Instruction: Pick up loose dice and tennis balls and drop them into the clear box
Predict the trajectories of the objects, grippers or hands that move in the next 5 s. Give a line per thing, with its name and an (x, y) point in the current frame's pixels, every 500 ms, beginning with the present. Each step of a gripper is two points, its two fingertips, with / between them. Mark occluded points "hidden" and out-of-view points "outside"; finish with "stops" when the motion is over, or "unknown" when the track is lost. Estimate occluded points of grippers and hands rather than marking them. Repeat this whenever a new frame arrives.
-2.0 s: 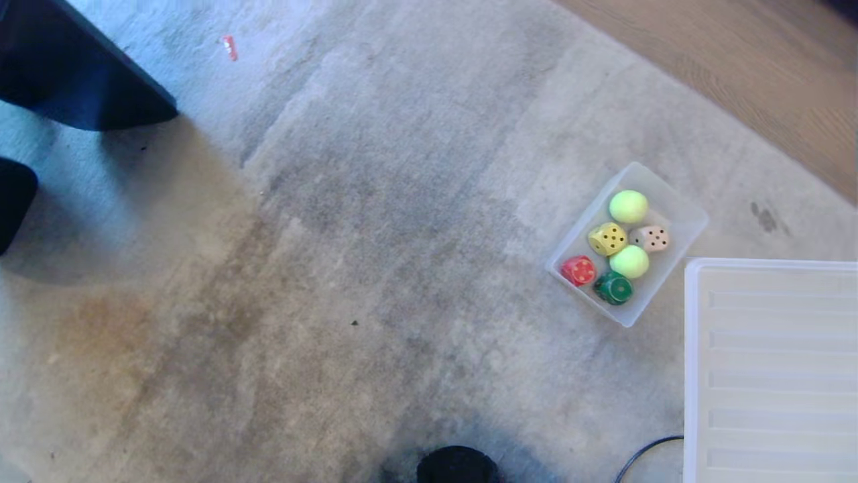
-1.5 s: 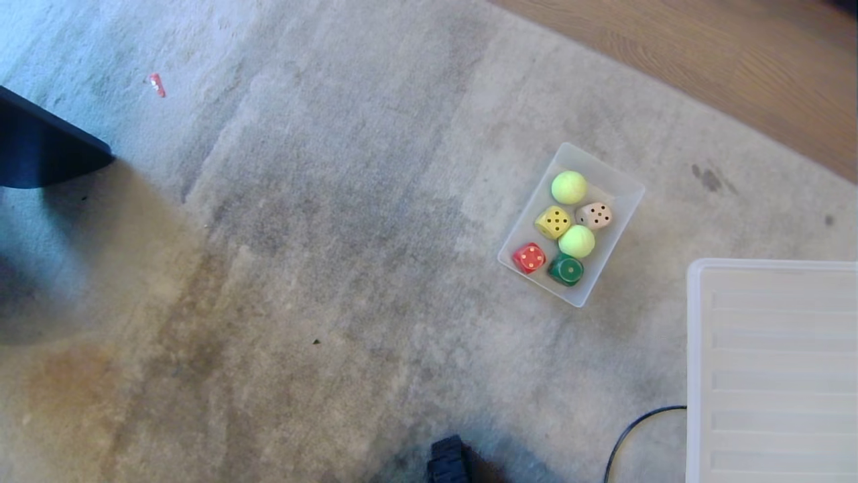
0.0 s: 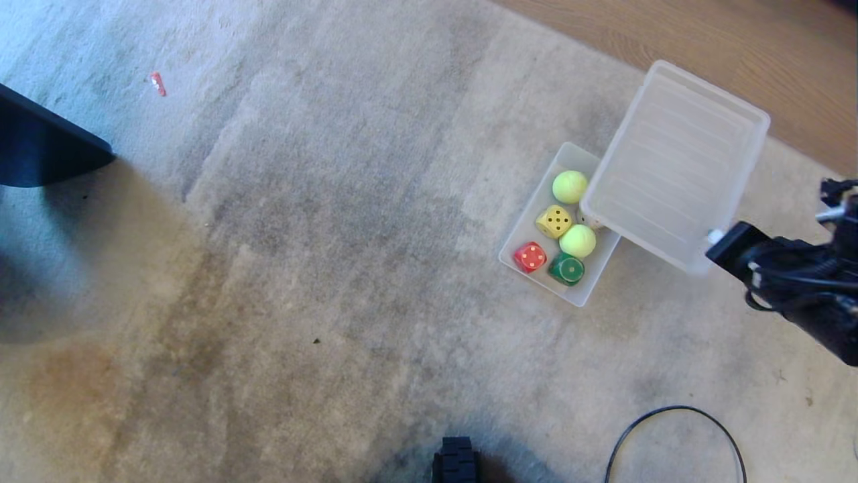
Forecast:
translucent plastic lid: (676, 166) (576, 198) (569, 214) (577, 215) (580, 223) (585, 229) (586, 229) (580, 226) stops
robot's right gripper: (716, 234)/(718, 235) (602, 259)/(604, 259) (604, 264)/(605, 265) (617, 262)/(619, 262) (618, 274)/(620, 275) (618, 286)/(620, 287) (604, 271)/(631, 285) (580, 248)/(620, 269) (570, 247)/(614, 270) (587, 247)/(630, 269) (703, 284)/(705, 284)

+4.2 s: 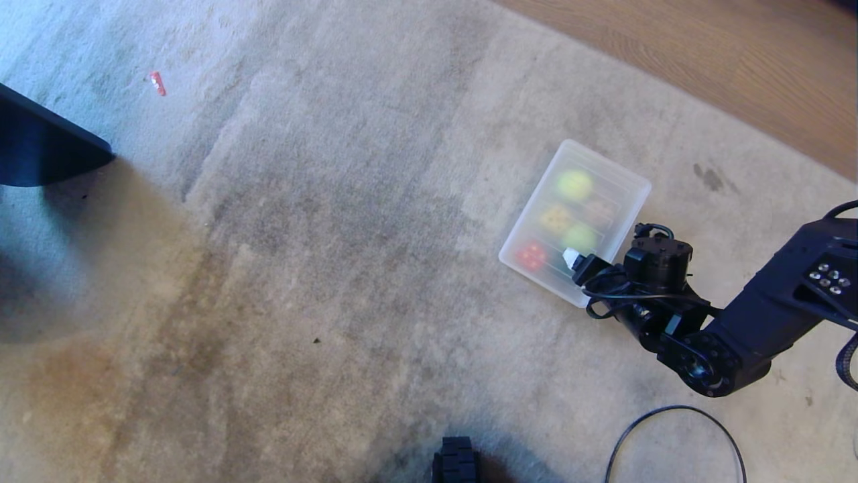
translucent plastic lid: (575, 223) (575, 223) (575, 223) (575, 223) (575, 223) (575, 223) (574, 224) (566, 234) (555, 253) (547, 272) (540, 289)
robot's right gripper: (570, 251)/(616, 274) (614, 244)/(646, 260) (779, 361)/(781, 361) outside outside stops

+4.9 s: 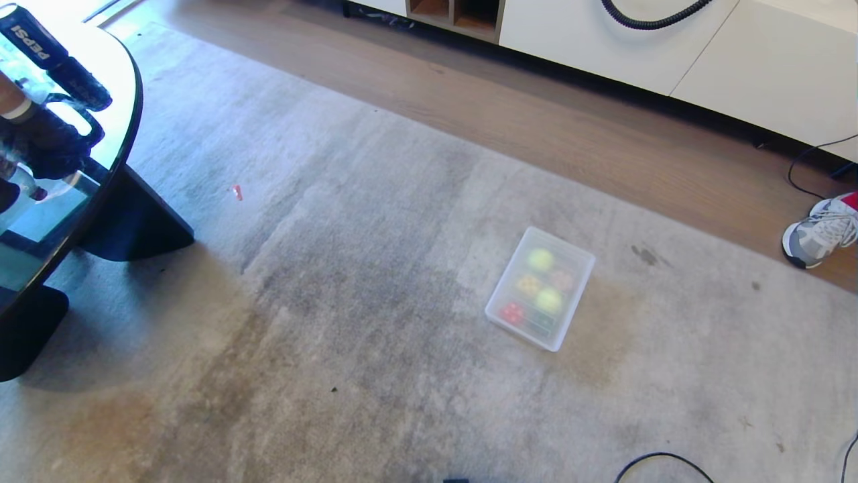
translucent plastic lid: (540, 287) (536, 305) (531, 323) (528, 343) (525, 362) (524, 382) (526, 396) (536, 400) (577, 415) (633, 435) hidden

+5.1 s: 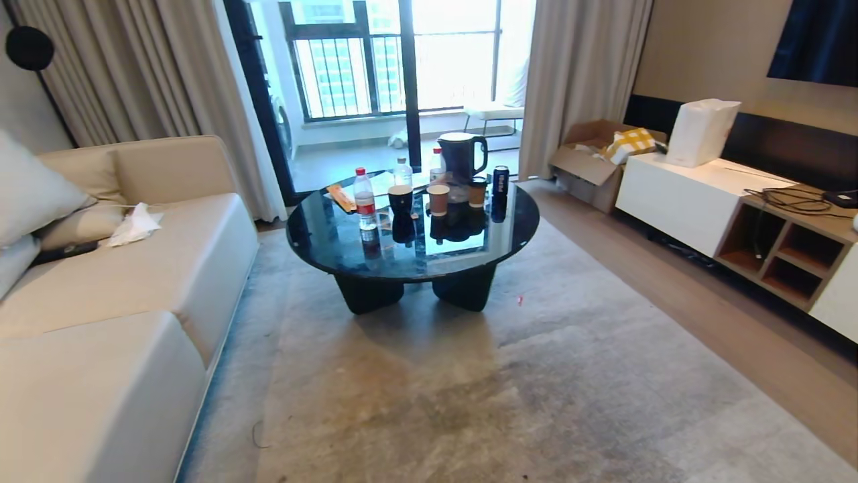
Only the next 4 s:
translucent plastic lid: hidden hidden hidden hidden hidden (783, 479) (776, 472) (761, 457) (757, 452)

